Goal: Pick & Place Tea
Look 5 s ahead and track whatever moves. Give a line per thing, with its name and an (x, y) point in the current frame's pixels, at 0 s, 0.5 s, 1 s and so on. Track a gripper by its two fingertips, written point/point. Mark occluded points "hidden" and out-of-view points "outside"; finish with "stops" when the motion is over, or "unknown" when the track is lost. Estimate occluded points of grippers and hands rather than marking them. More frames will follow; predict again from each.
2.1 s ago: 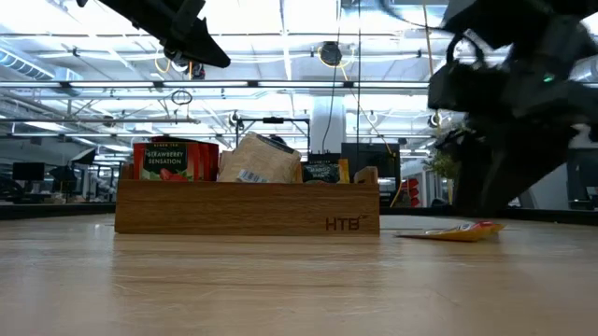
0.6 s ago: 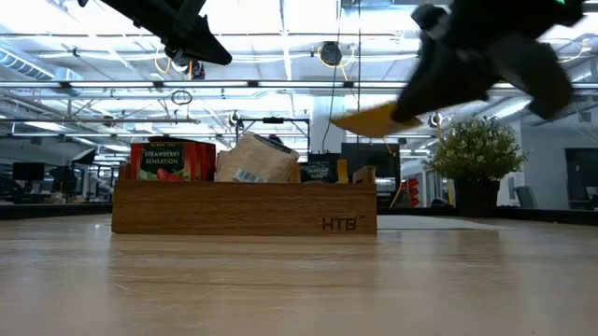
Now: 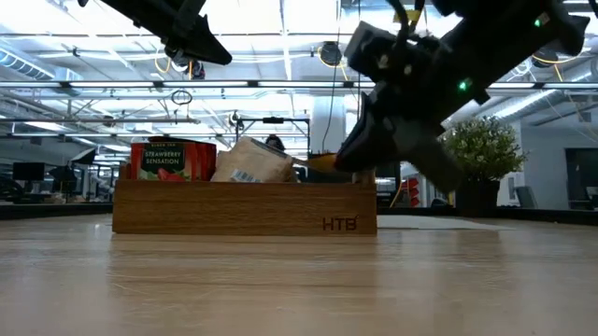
yellow mango tea packet: (325, 164) (320, 178) (320, 181) (320, 181) (320, 181) (320, 181) (320, 181) hidden hidden hidden hidden
yellow mango tea packet: hidden hidden hidden hidden hidden hidden (336, 145) (327, 175) (319, 169) (322, 171) (325, 174)
robot's right gripper: (338, 170)/(338, 170) (328, 167)/(325, 153) (329, 124)/(330, 113) (346, 190)/(345, 183) (345, 217)/(343, 208) (340, 187)/(340, 187) (344, 145)/(344, 145) (341, 179)/(337, 176) (329, 156)/(318, 141) (328, 125)/(325, 112) (343, 159)/(343, 159)

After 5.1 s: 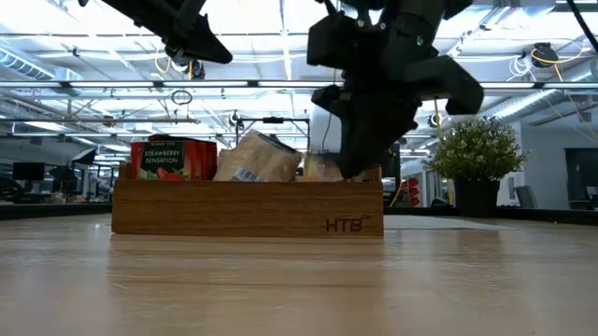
yellow mango tea packet: (326, 175) (329, 175) (331, 175) (334, 174) (337, 171) stops
wooden tea box: (248, 203) (253, 203) (258, 203) stops
robot's left gripper: (231, 61)/(233, 60) (231, 60)/(234, 59) (231, 60)/(234, 59) (232, 59)/(234, 58) (232, 59)/(234, 58) (232, 59)/(234, 58) (241, 29)/(243, 26) (214, 105)/(217, 105) (194, 197)/(196, 199) (210, 216)/(218, 214) (202, 230)/(214, 232)
robot's right gripper: (346, 177)/(346, 177) (340, 173)/(340, 173) (337, 202)/(337, 202) (322, 161)/(322, 161) (298, 95)/(298, 95) (290, 108)/(290, 108) (311, 120)/(311, 120) stops

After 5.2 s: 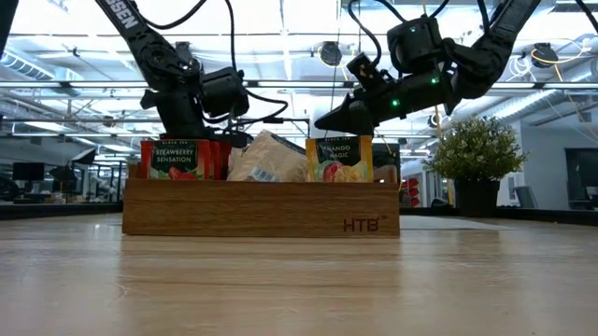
yellow mango tea packet: hidden hidden (263, 95) (264, 92) (262, 93) (262, 94) (262, 96) (270, 98) (297, 109) (330, 133) (339, 136)
robot's left gripper: (207, 229)/(213, 230) (236, 130)/(237, 130) (267, 86)/(267, 86) (265, 85)/(265, 85) (265, 83)/(265, 83) (259, 83)/(260, 83) (263, 86)/(263, 86) (259, 78)/(261, 80) (228, 55)/(230, 54) (223, 62)/(225, 59) (223, 58)/(226, 55)
robot's right gripper: (314, 123)/(314, 123) (308, 111)/(308, 111) (283, 85)/(285, 92) (277, 80)/(279, 88) (278, 77)/(282, 85) (279, 84)/(283, 90) (270, 82)/(273, 86) (275, 90)/(275, 90) (302, 77)/(302, 77) (341, 129)/(341, 129) (347, 130)/(347, 130)

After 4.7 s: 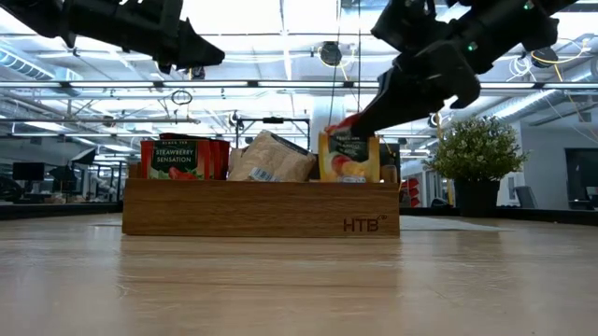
yellow mango tea packet: (344, 143) (336, 131) hidden hidden hidden hidden hidden hidden hidden hidden hidden
robot's left gripper: (223, 59)/(226, 55) (223, 58)/(226, 55) (223, 58)/(226, 55) (222, 60)/(225, 57) (221, 59)/(224, 56) (173, 65)/(171, 60) (148, 81)/(142, 75) stops
robot's right gripper: (349, 132)/(349, 132) (335, 117)/(335, 117) (350, 150)/(350, 150) (352, 150)/(351, 151) (361, 98)/(357, 107) (460, 32)/(447, 45) (489, 59)/(474, 69) (487, 79)/(472, 87) (487, 85)/(472, 94) (486, 80)/(471, 90) (486, 80)/(471, 90)

